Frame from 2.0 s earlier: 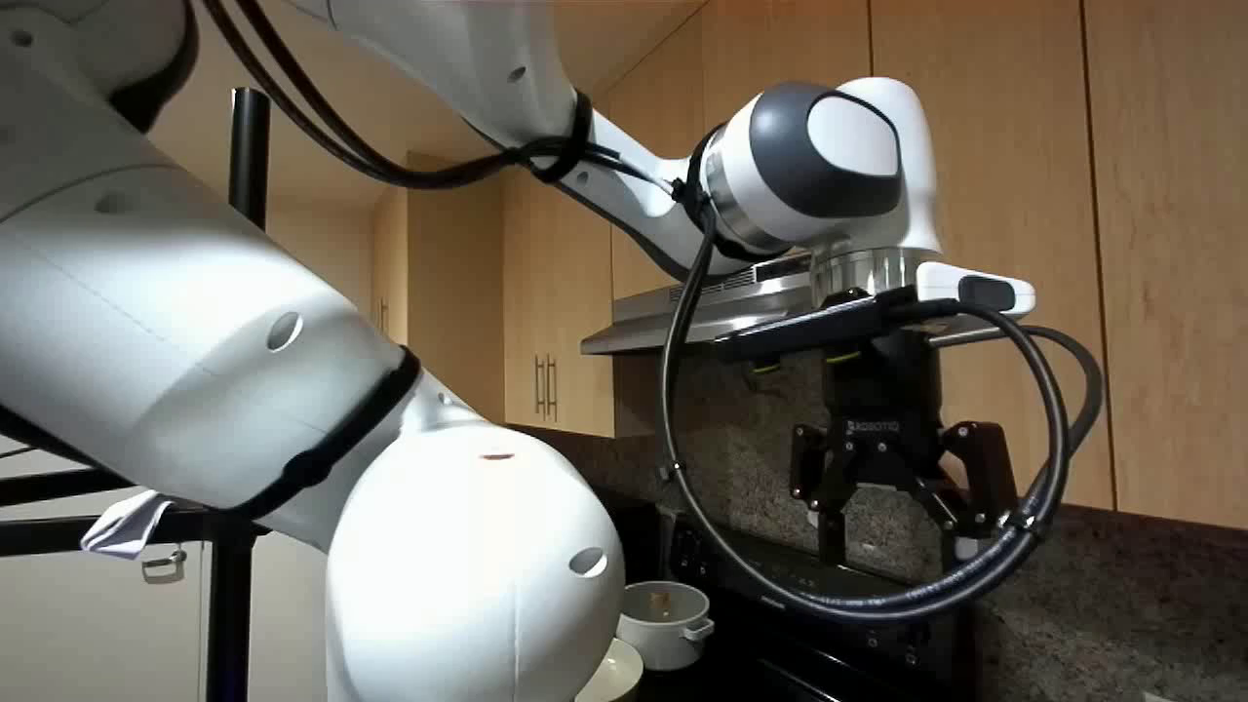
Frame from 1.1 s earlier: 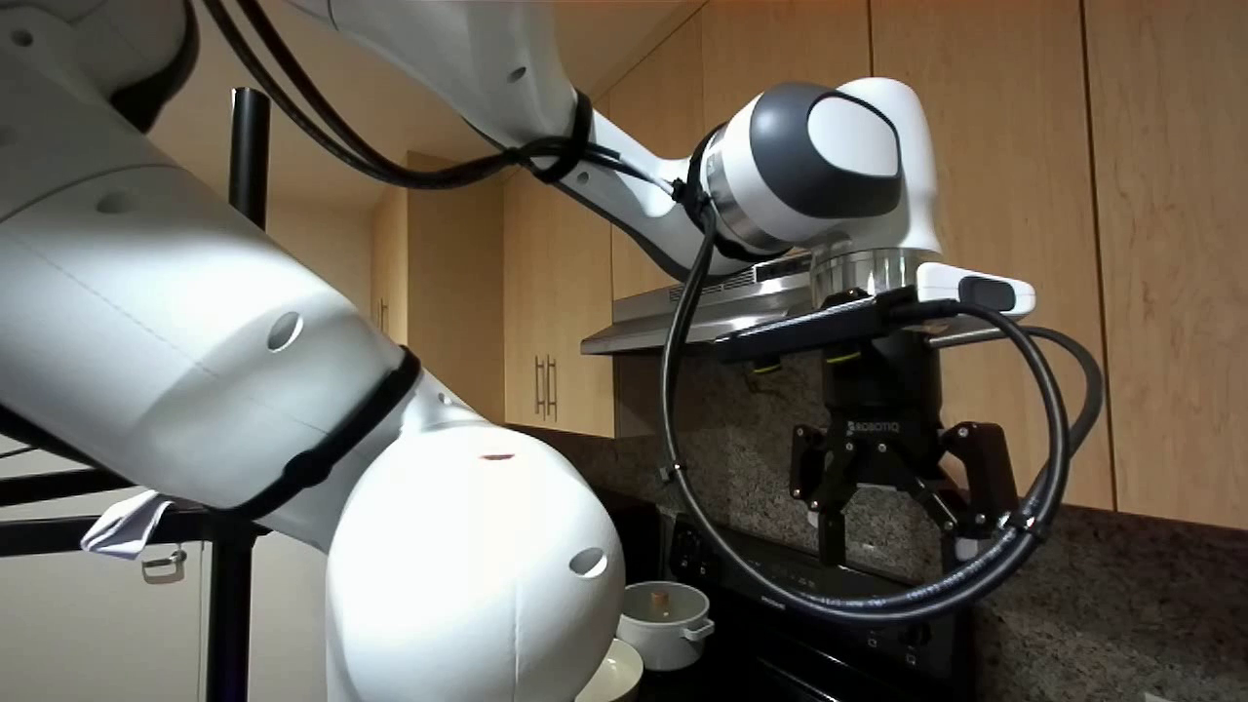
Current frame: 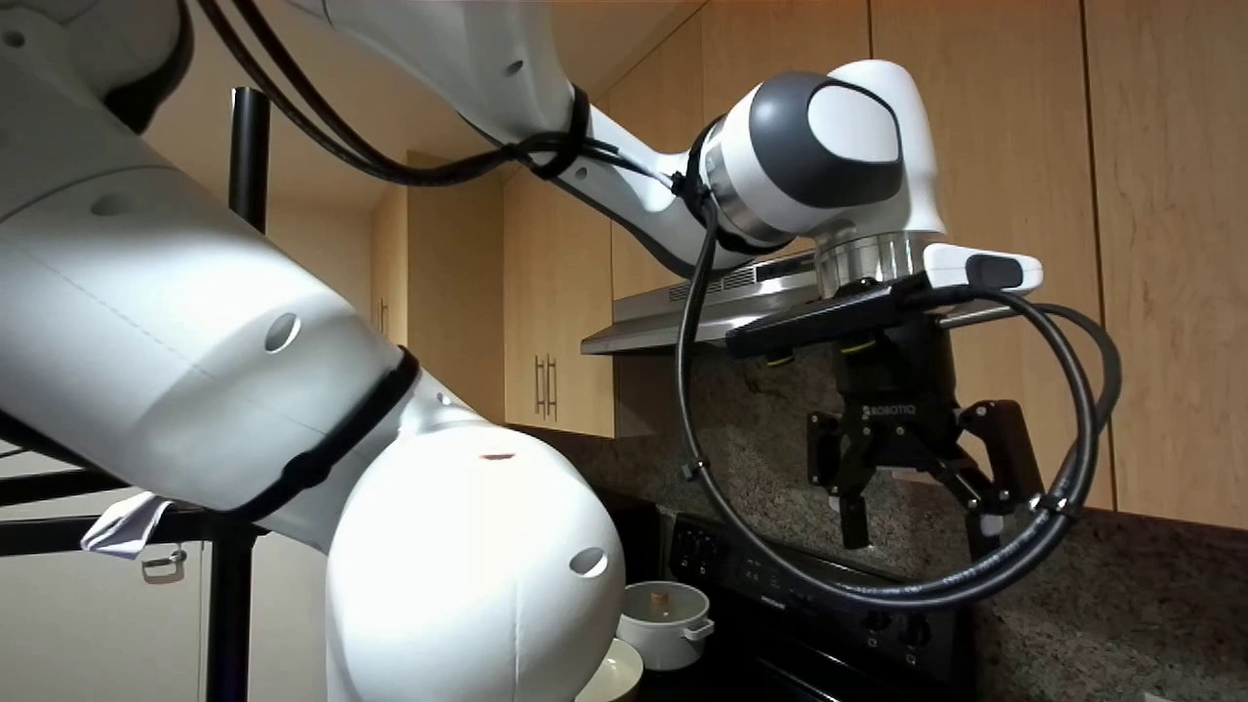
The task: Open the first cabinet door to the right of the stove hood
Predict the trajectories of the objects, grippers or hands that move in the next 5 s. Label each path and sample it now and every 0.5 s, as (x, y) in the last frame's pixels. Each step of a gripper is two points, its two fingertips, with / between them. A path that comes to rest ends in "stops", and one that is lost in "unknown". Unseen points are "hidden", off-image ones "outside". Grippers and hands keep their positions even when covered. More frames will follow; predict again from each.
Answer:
gripper: (985, 578)/(863, 552) (985, 490)/(875, 486) (925, 386)/(850, 392) (926, 387)/(851, 391) (946, 378)/(871, 377) (932, 376)/(856, 373) (919, 366)/(845, 361) (925, 358)/(854, 354) (928, 364)/(860, 360) (927, 361)/(860, 358) (940, 374)/(873, 368)

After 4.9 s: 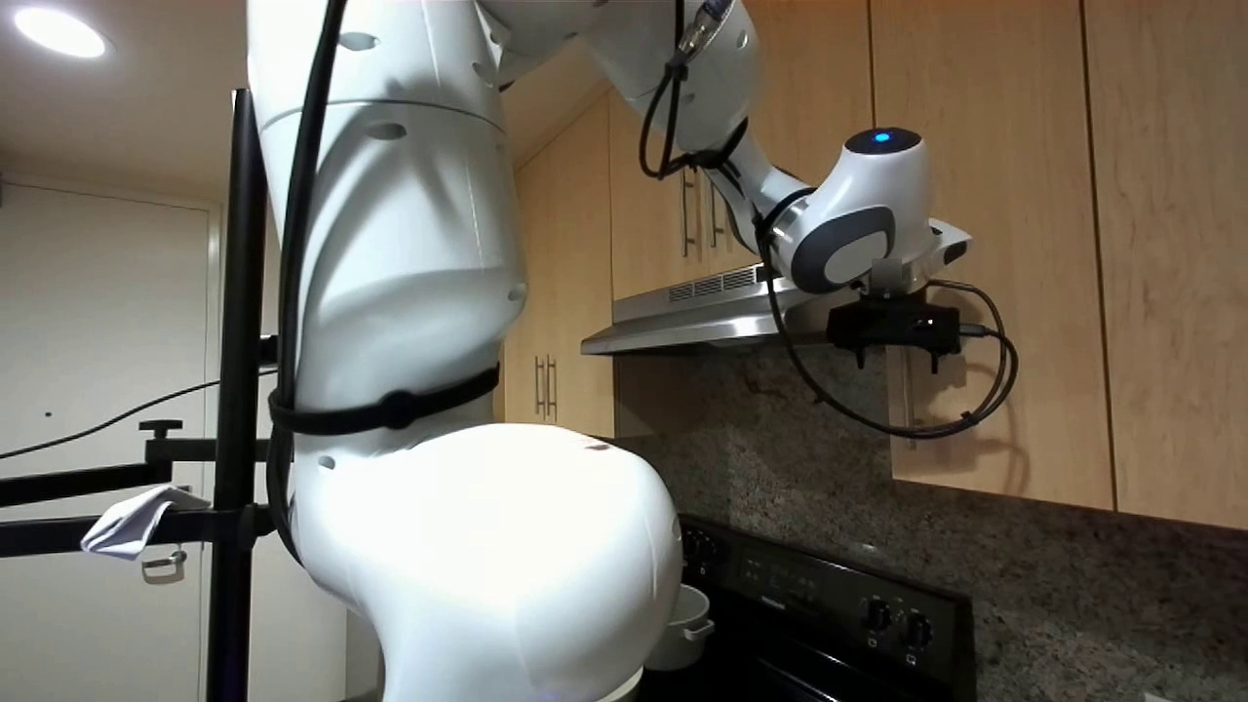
gripper: (930, 368)/(864, 364) (947, 385)/(886, 377) (928, 382)/(900, 379) (913, 380)/(901, 379) (912, 380)/(900, 379) (911, 379)/(899, 379) (907, 379)/(896, 379) (878, 380)/(866, 379) (841, 369)/(830, 368) (866, 365)/(821, 362) (898, 358)/(831, 357)

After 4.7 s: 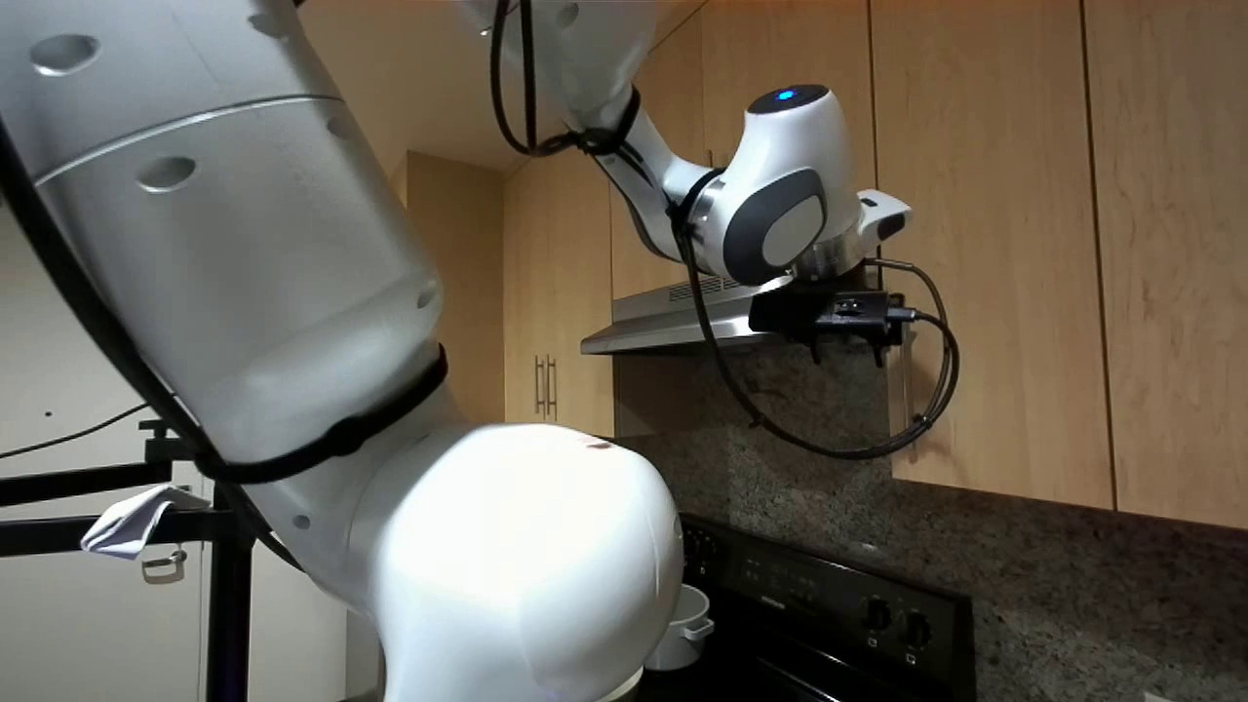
gripper: (877, 363)/(821, 360) (903, 356)/(838, 355) (939, 360)/(874, 360) (934, 363)/(884, 362) (924, 372)/(904, 372) (915, 374)/(905, 374) stops

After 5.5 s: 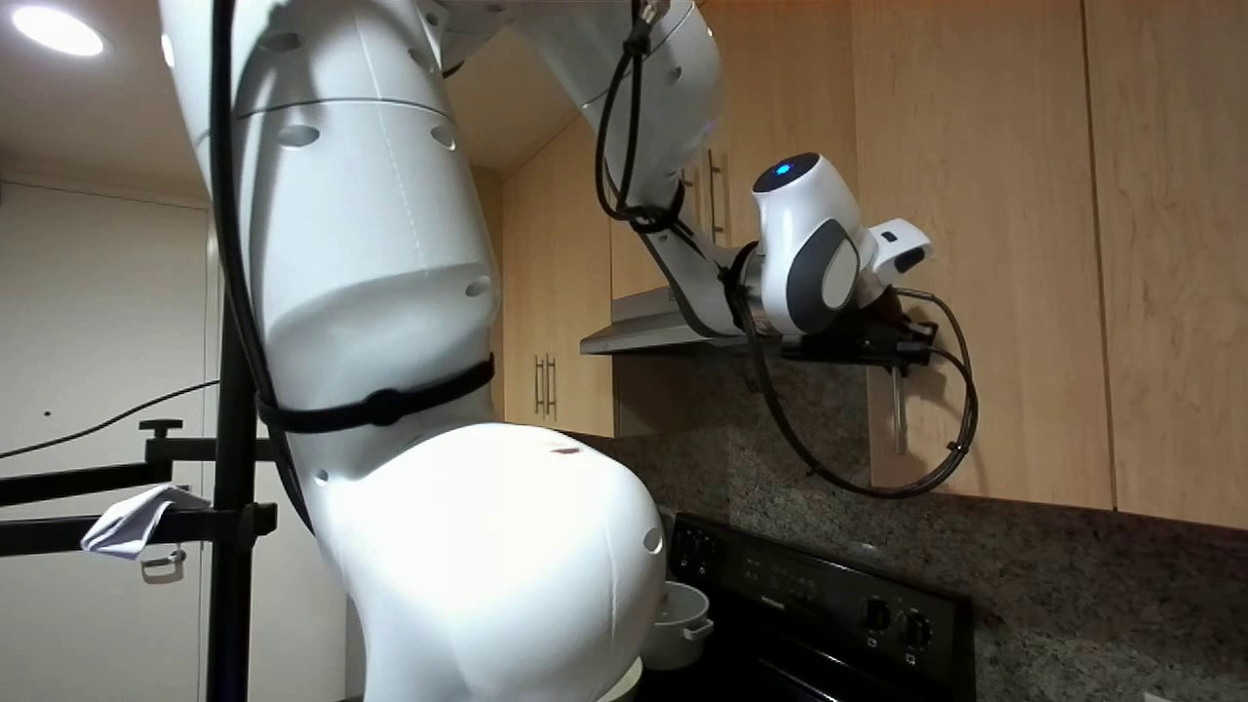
gripper: (907, 373)/(897, 372) (906, 373)/(896, 373) (915, 374)/(904, 374) (945, 375)/(932, 376) (961, 376)/(948, 377) (973, 376)/(960, 378) (984, 376)/(937, 381) (936, 388)/(841, 375) (871, 385)/(775, 368) (801, 352)/(718, 345) (779, 342)/(706, 340)

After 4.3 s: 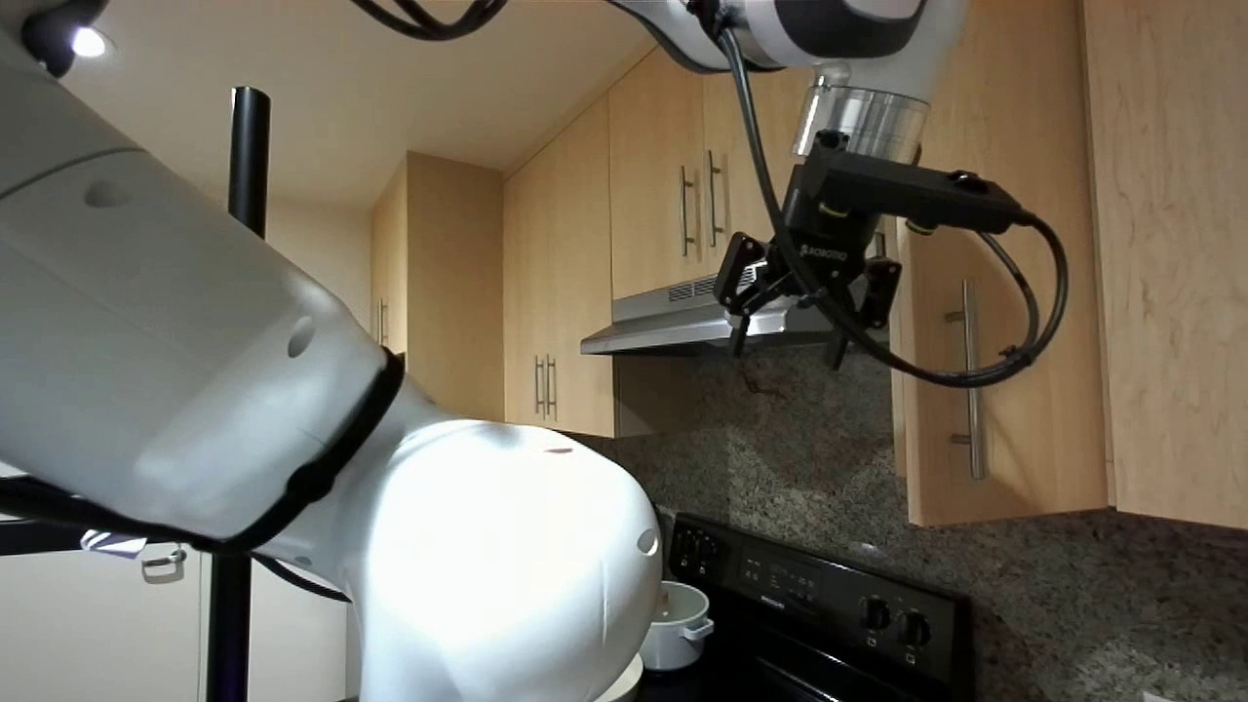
wooden cabinet door: (998, 255) (998, 255) (998, 255) (998, 255) (999, 256) (1003, 258) (1018, 262) (1035, 264) stops
gripper: (827, 369)/(738, 356) (781, 344)/(703, 341) (794, 335)/(725, 336) (825, 318)/(764, 316) (878, 296)/(821, 292) (928, 280)/(876, 275) (949, 248)/(903, 245) (977, 238)/(930, 235) (991, 239)/(944, 233) (962, 282)/(903, 268) (941, 323)/(872, 306)

